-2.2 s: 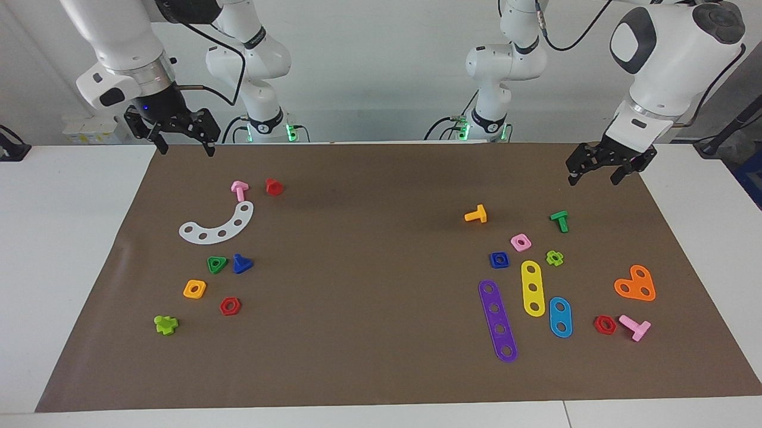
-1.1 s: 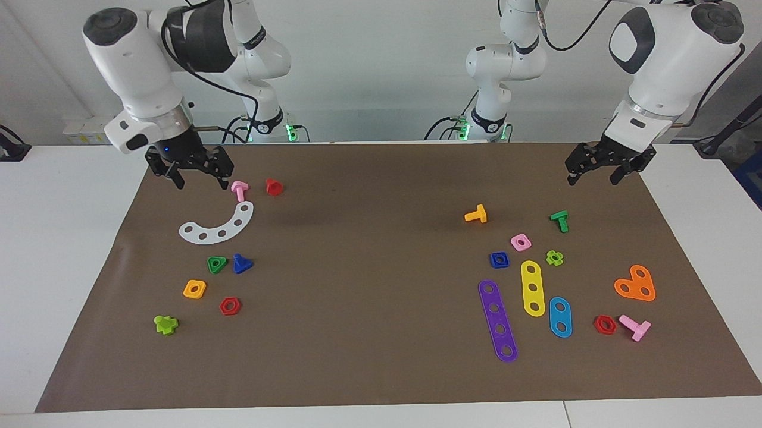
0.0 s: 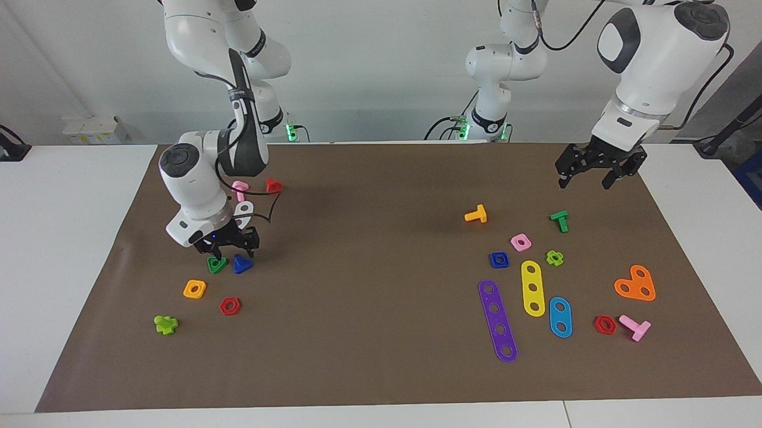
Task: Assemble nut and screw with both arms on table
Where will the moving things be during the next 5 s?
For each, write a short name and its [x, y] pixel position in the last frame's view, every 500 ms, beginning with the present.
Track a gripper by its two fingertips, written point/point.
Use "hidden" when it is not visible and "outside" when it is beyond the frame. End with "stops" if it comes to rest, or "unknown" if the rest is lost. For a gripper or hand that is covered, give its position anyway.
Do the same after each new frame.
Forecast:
blue triangular-head screw: [242, 264] [242, 264] [242, 264] [242, 264] [242, 264] [242, 264] [241, 263] [278, 253] [350, 245] [388, 250] [398, 256]
robot's left gripper: [565, 185]/[605, 185] [555, 180]/[595, 181] [550, 181]/[589, 182] [550, 179]/[590, 180] [551, 180]/[590, 181] [551, 181]/[591, 182] [552, 182]/[592, 184] [552, 184]/[592, 185] [550, 188]/[590, 189] [539, 208]/[577, 209] [515, 235]/[548, 234]
robot's right gripper: [220, 258]/[250, 255] [226, 259]/[248, 257] [229, 259]/[247, 258] [231, 263]/[245, 262] [231, 263]/[245, 262] [233, 263]/[245, 261] [236, 262]/[243, 262] [257, 250]/[265, 249] [353, 243]/[360, 243] [396, 247]/[403, 247] [387, 249]/[408, 250]

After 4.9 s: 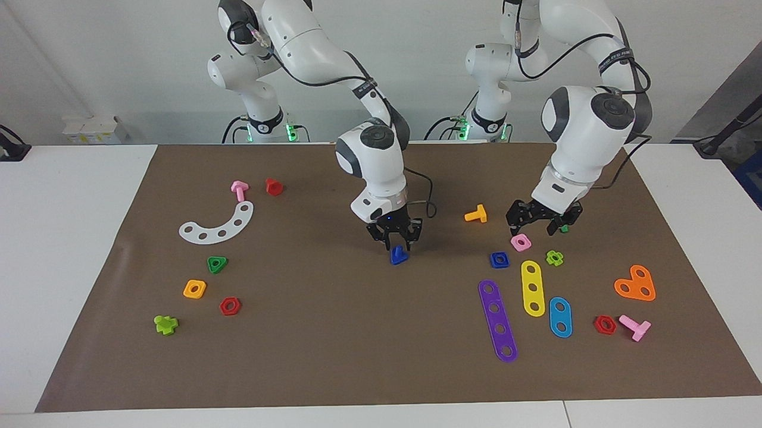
blue square nut: [499, 259] [499, 259] [499, 259] [499, 259] [499, 259] [499, 259] [485, 255] [441, 244] [421, 243] [407, 245] [402, 245]
robot's left gripper: [515, 233]/[550, 232] [503, 252]/[533, 250] [491, 264]/[517, 263] [488, 263]/[511, 262] [487, 261]/[506, 260] [490, 260]/[505, 259] [478, 256]/[494, 255] [431, 244]/[448, 242] [407, 245]/[424, 243] [396, 247]/[413, 245] [392, 245]/[408, 243]
robot's right gripper: [390, 249]/[407, 250] [333, 237]/[368, 242] [221, 205]/[259, 210] [155, 144]/[196, 148] [147, 134]/[189, 138] [147, 134]/[189, 139] [148, 134]/[189, 140] [149, 135]/[190, 140] [150, 136]/[191, 141] [156, 146]/[197, 151] [160, 146]/[202, 151]

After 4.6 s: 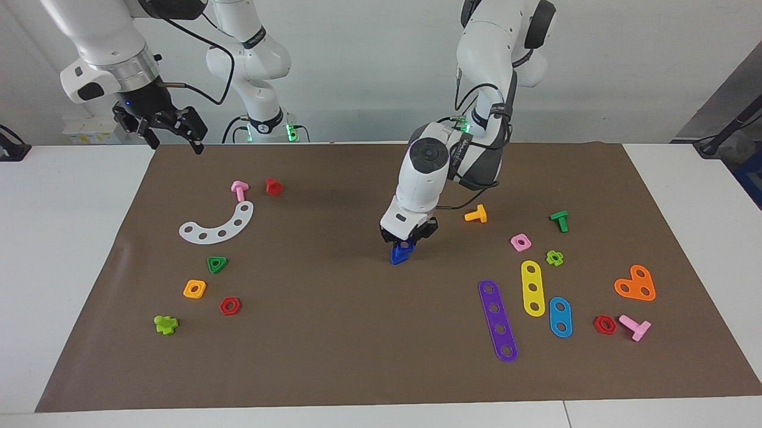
robot's left gripper: [395, 246]/[411, 244] [391, 245]/[408, 243] [389, 245]/[406, 243] [389, 249]/[405, 247] [389, 250]/[406, 248] [385, 248]/[415, 244] [429, 251]/[462, 246] [518, 217]/[554, 213] [553, 176]/[592, 174] [561, 174]/[599, 171] [565, 174]/[604, 171]

